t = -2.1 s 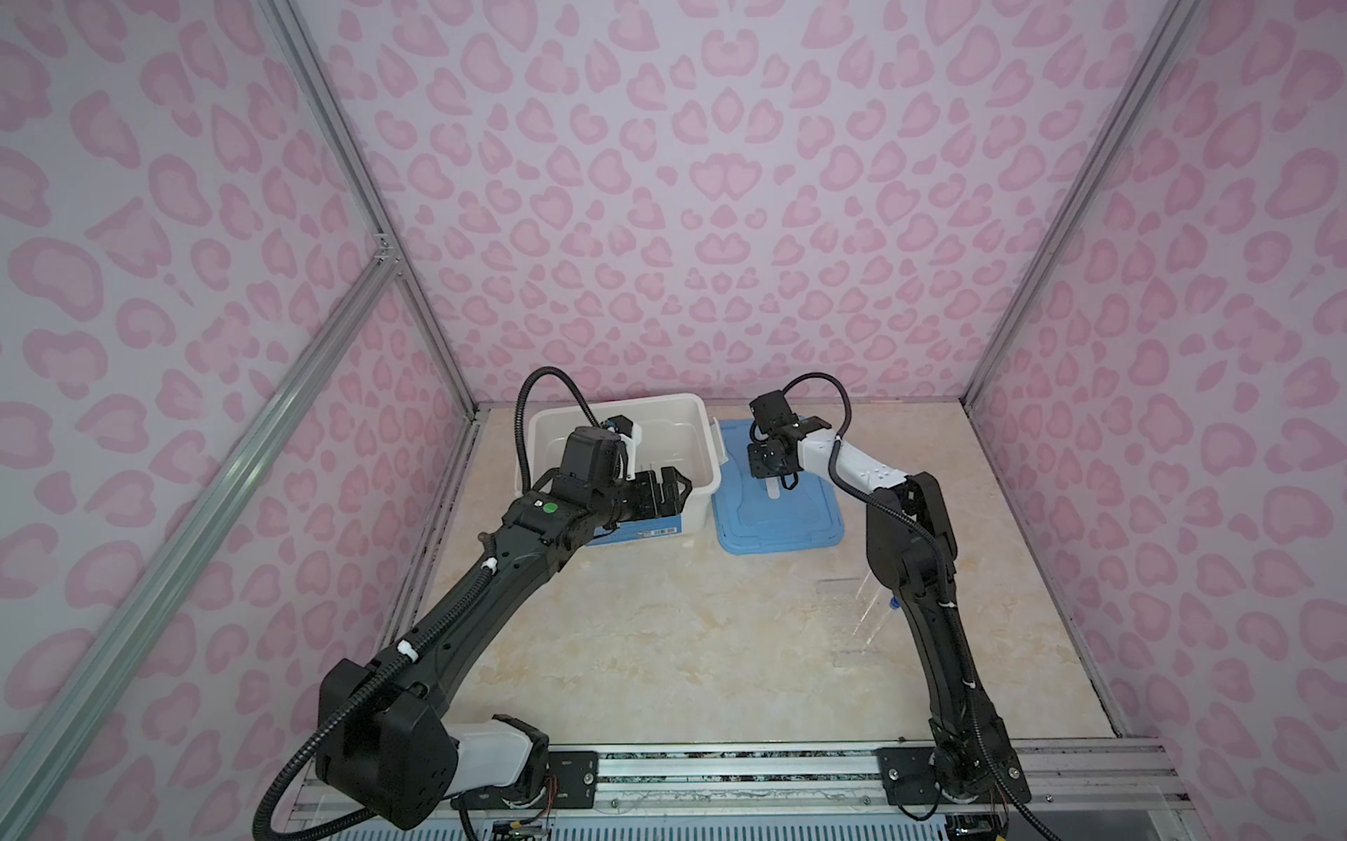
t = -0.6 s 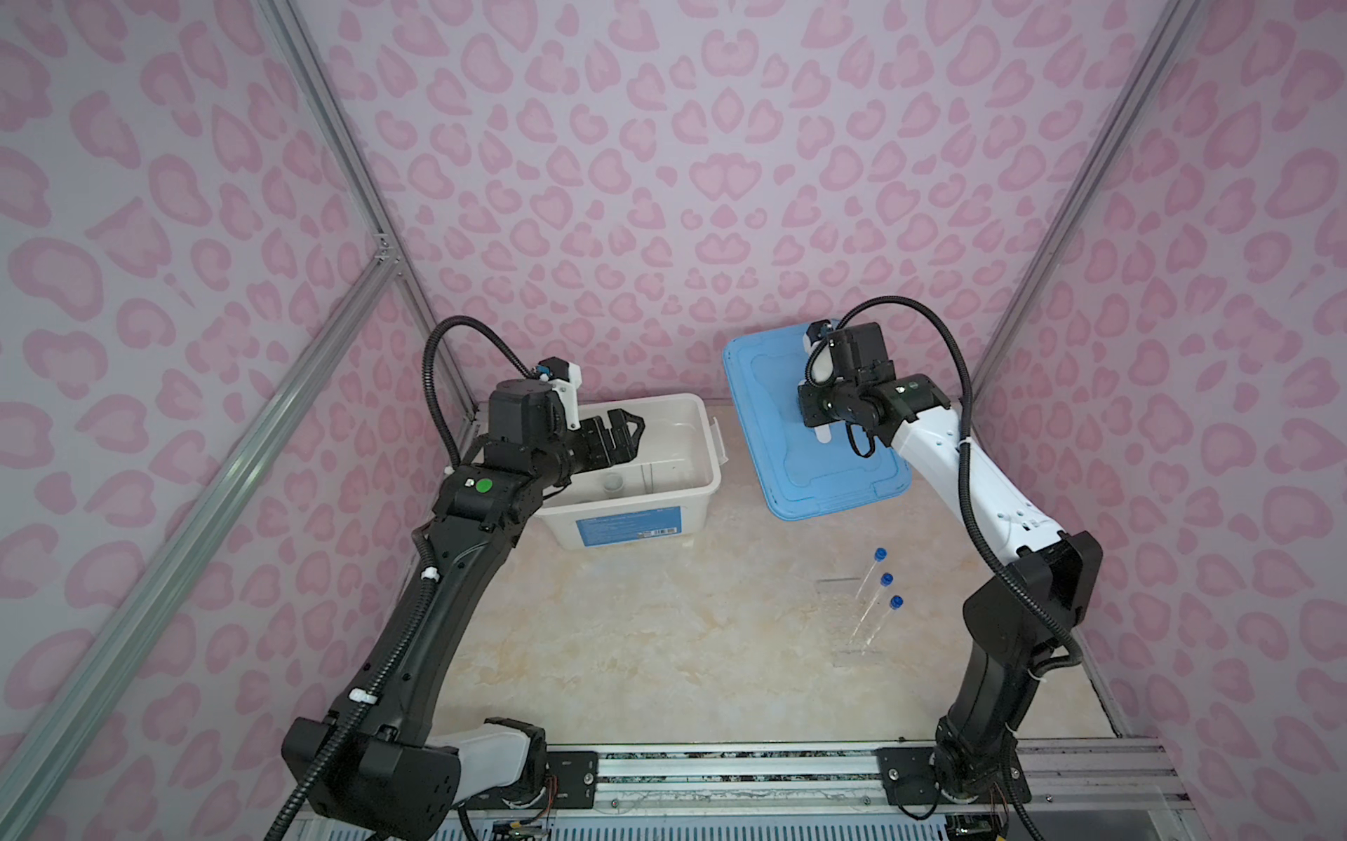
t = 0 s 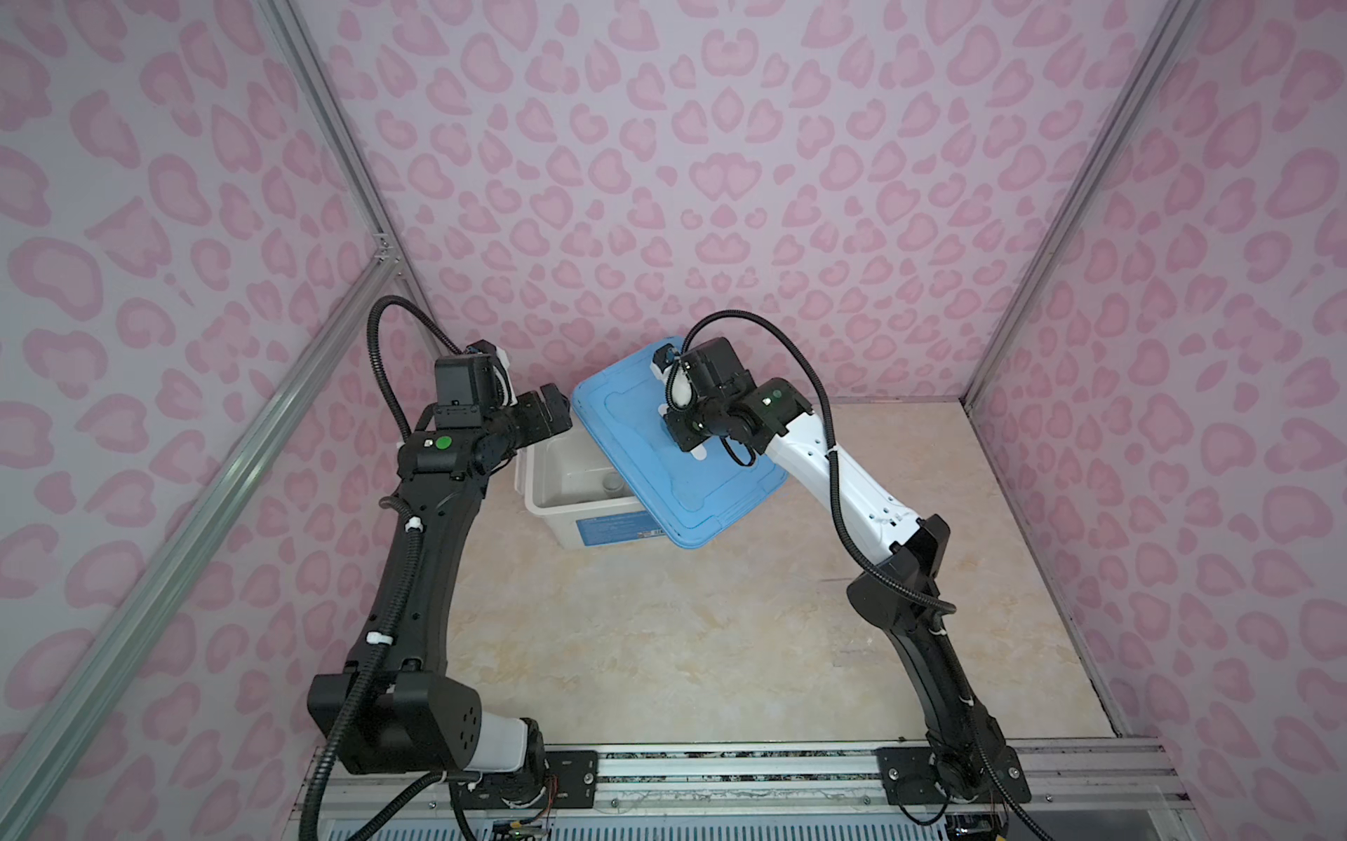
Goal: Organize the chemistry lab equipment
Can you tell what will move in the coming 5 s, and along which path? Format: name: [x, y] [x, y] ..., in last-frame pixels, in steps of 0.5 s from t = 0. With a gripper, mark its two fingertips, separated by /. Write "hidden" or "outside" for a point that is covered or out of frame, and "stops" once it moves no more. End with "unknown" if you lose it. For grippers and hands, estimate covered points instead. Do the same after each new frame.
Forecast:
blue plastic lid: [680, 442] [661, 475] [660, 476] [659, 473] [653, 471] [646, 465] [636, 454] [630, 445] stops
robot's left gripper: [517, 422]/[569, 402] [538, 417]/[586, 405] [545, 430]/[594, 423] [549, 437]/[592, 431] [550, 439]/[590, 431] [540, 448]/[580, 434] [530, 447]/[571, 431] [521, 451]/[565, 434] [515, 444]/[561, 426] [518, 448]/[555, 434] [521, 472]/[557, 455]
robot's right gripper: [668, 422]/[677, 416] [647, 454]/[656, 447] [637, 456]/[656, 442] [665, 439]/[712, 421] [723, 519]/[772, 517] [708, 493]/[738, 497] [709, 469]/[732, 472] [705, 449]/[726, 452] [704, 443]/[724, 446] [702, 434]/[721, 436] [702, 428]/[721, 430]

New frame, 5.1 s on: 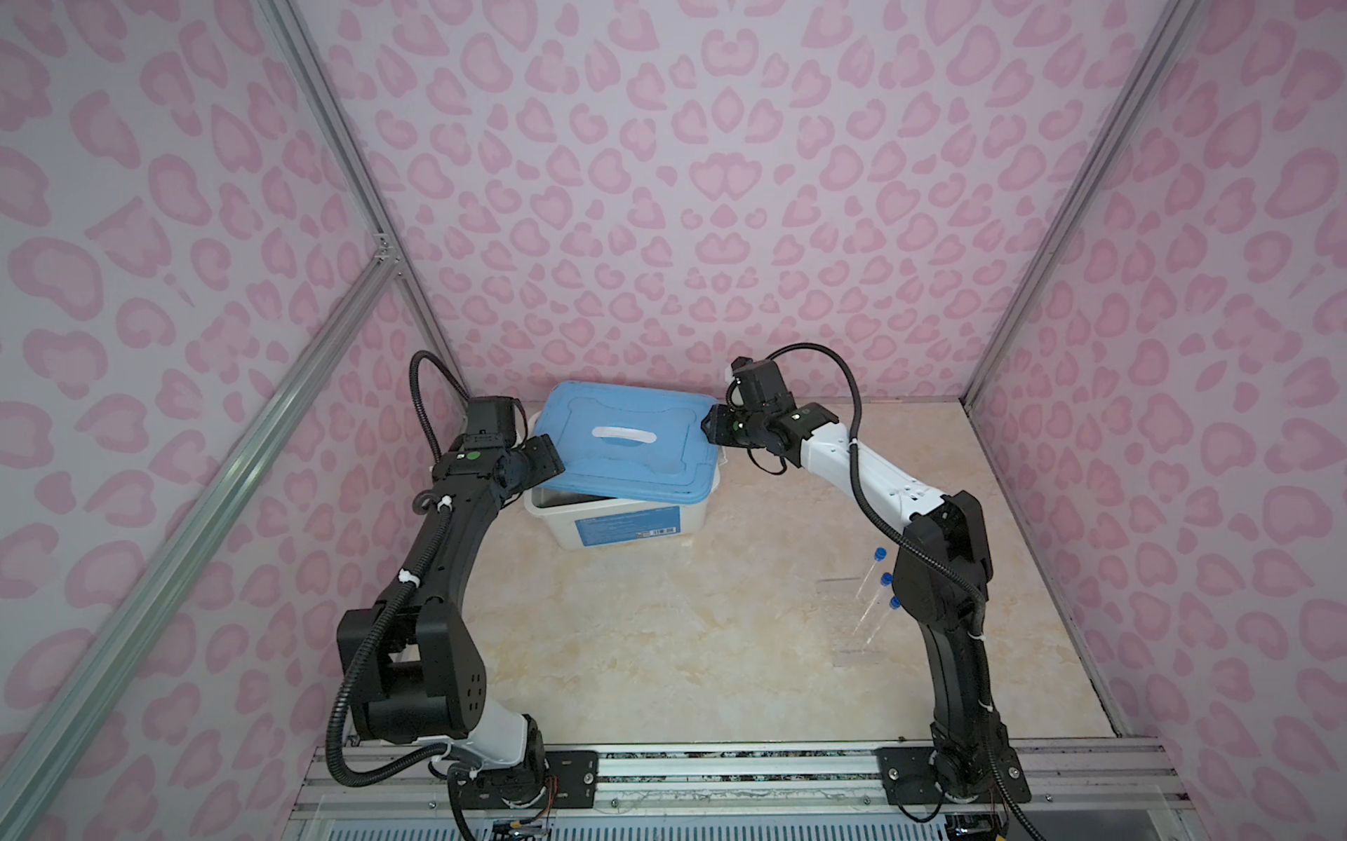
robot's left gripper: [522, 476]/[558, 458] [501, 436]/[547, 415] [531, 442]/[564, 428] [528, 462]/[558, 447] [527, 473]/[554, 460] [521, 465]/[552, 449] [483, 465]/[528, 436] [508, 480]/[546, 450] [522, 477]/[550, 455] stops
robot's right gripper: [702, 427]/[721, 429] [707, 426]/[726, 428] [705, 423]/[723, 424] [698, 419]/[714, 419] [686, 414]/[705, 414] [708, 415]/[736, 416] [716, 412]/[750, 411] [669, 446]/[702, 436] [667, 458]/[697, 447] stops

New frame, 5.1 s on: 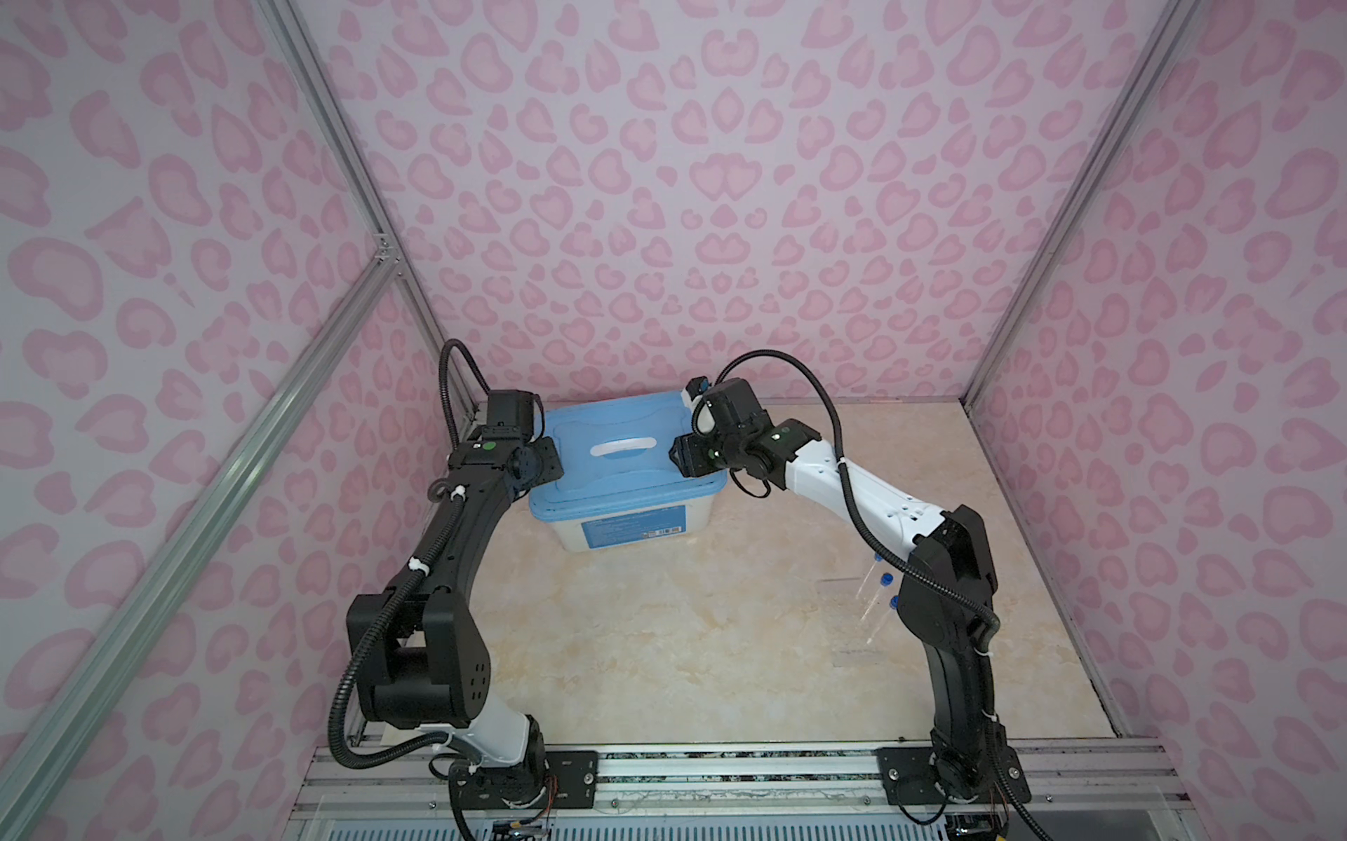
robot's left gripper: [527, 471]/[552, 463] [526, 466]/[553, 456] [535, 469]/[560, 458] [535, 469]/[561, 458] [532, 469]/[558, 457] [543, 456]/[570, 441] [496, 437]/[544, 410] [486, 504]/[538, 480] [486, 541]/[538, 518] [497, 540]/[550, 522] [504, 525]/[556, 515]
robot's right gripper: [672, 454]/[701, 446] [702, 423]/[747, 423] [694, 443]/[728, 448] [702, 443]/[724, 444] [700, 448]/[720, 445] [713, 452]/[737, 451] [738, 429]/[782, 427] [897, 460]/[953, 474] [927, 508]/[974, 530] [893, 523]/[946, 532] [881, 516]/[933, 518]

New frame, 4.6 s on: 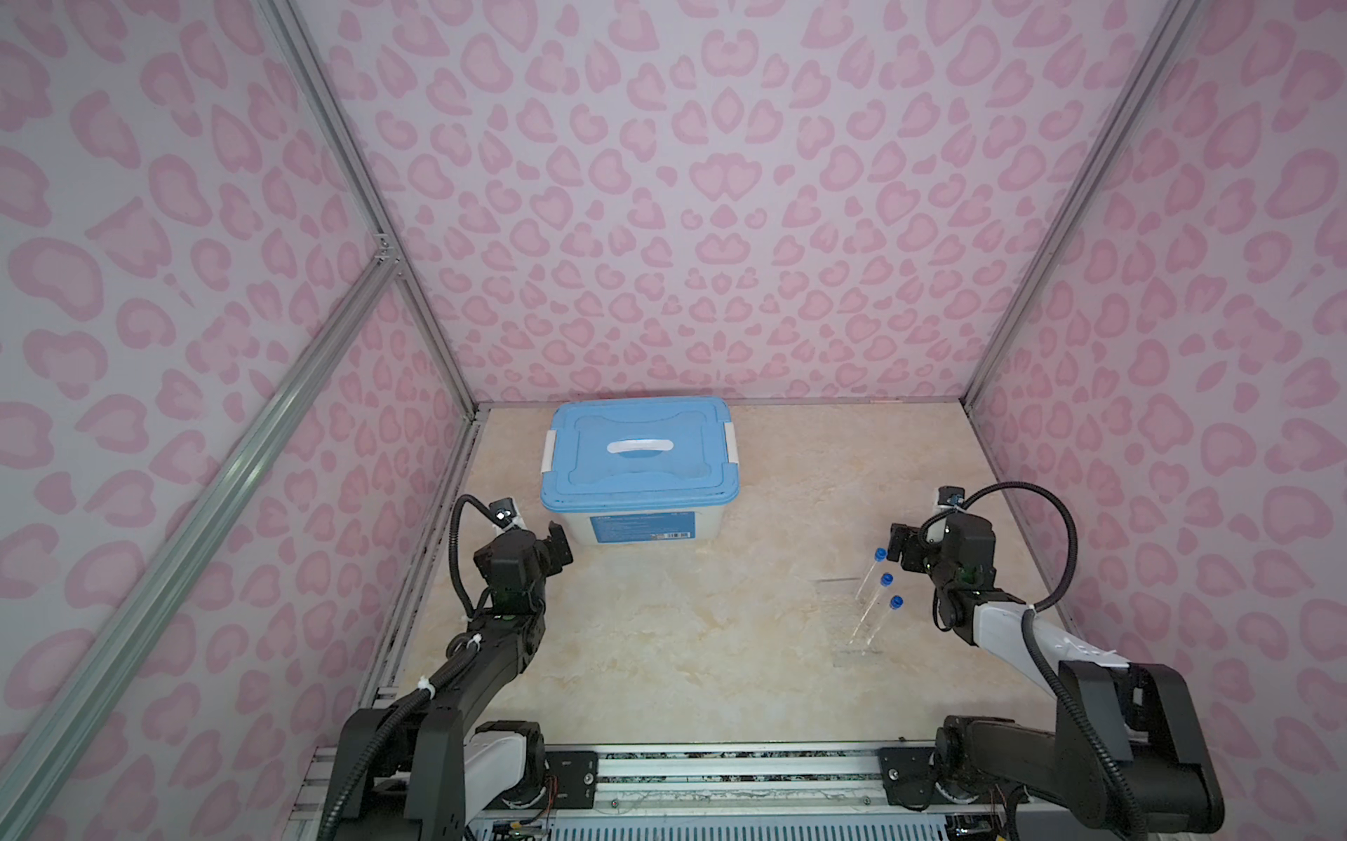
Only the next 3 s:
robot's left gripper: [500, 541]/[553, 525] [509, 526]/[559, 517] [521, 519]/[571, 515] stops
robot's right gripper: [893, 528]/[946, 536] [885, 516]/[938, 519] stops

